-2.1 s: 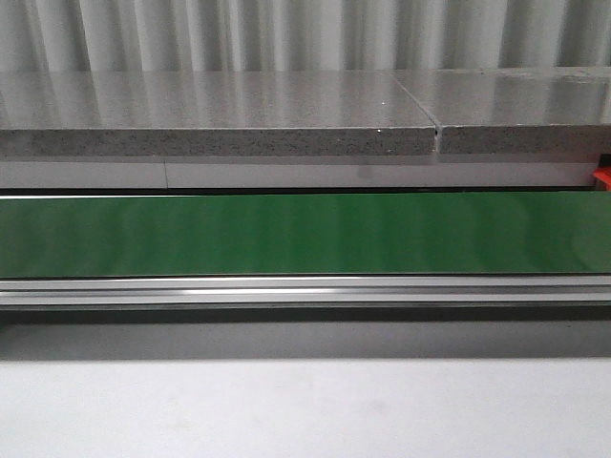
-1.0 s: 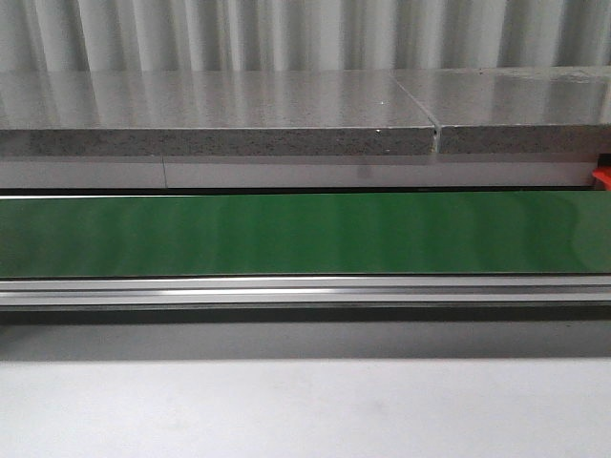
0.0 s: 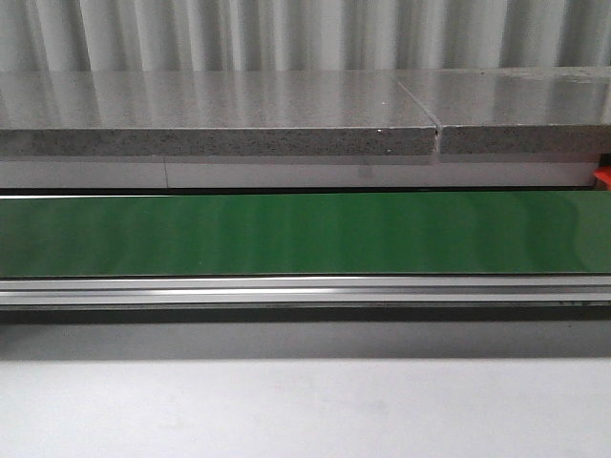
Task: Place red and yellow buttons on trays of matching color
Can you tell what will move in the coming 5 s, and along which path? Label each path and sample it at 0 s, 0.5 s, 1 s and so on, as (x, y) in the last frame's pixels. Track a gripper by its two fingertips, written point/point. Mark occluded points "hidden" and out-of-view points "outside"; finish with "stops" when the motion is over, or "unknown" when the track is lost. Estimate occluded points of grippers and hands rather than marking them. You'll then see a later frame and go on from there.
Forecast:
red mushroom push button: hidden hidden hidden (11, 197) (36, 197) (68, 197) (101, 196) (135, 196) (170, 196) (201, 195) (232, 195)

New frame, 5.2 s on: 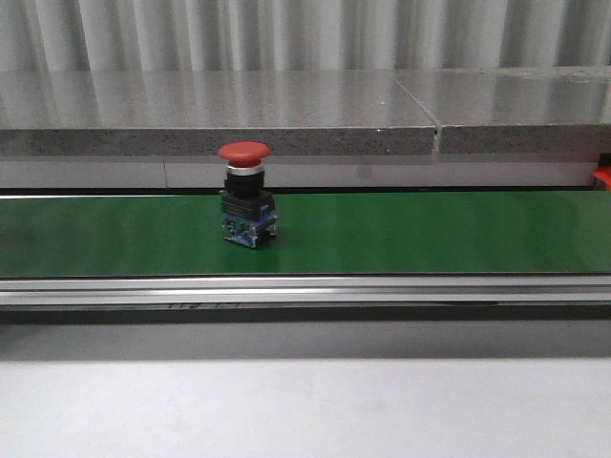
red mushroom push button: (247, 195) (280, 194) (313, 194) (347, 194) (381, 194) (415, 193) (450, 193) (482, 193) (519, 192) (551, 191) (584, 190)
yellow mushroom push button: hidden hidden hidden hidden hidden (9, 198) (37, 198) (68, 198) (102, 197) (134, 196) (166, 196)
robot's right gripper: outside outside outside outside outside outside outside outside outside outside (561, 163)/outside

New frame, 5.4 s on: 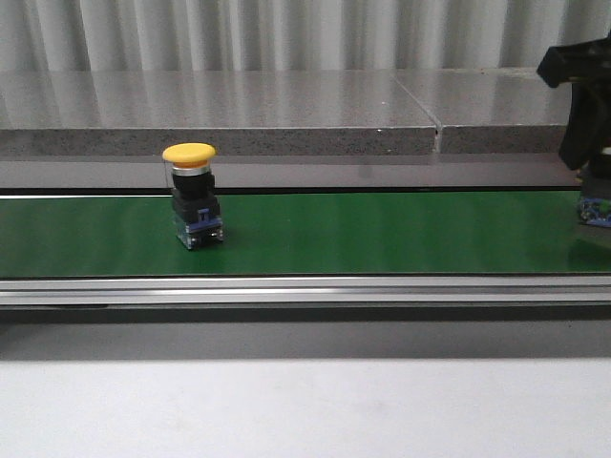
yellow mushroom push button: (194, 196) (228, 195) (261, 195) (295, 195) (331, 195) (366, 194) (401, 194) (436, 194) (461, 194) (468, 195) hidden
robot's right gripper: (593, 158)/outside outside outside outside outside outside outside (517, 189)/(569, 178) (451, 204)/(498, 192) (475, 179)/(509, 175) outside

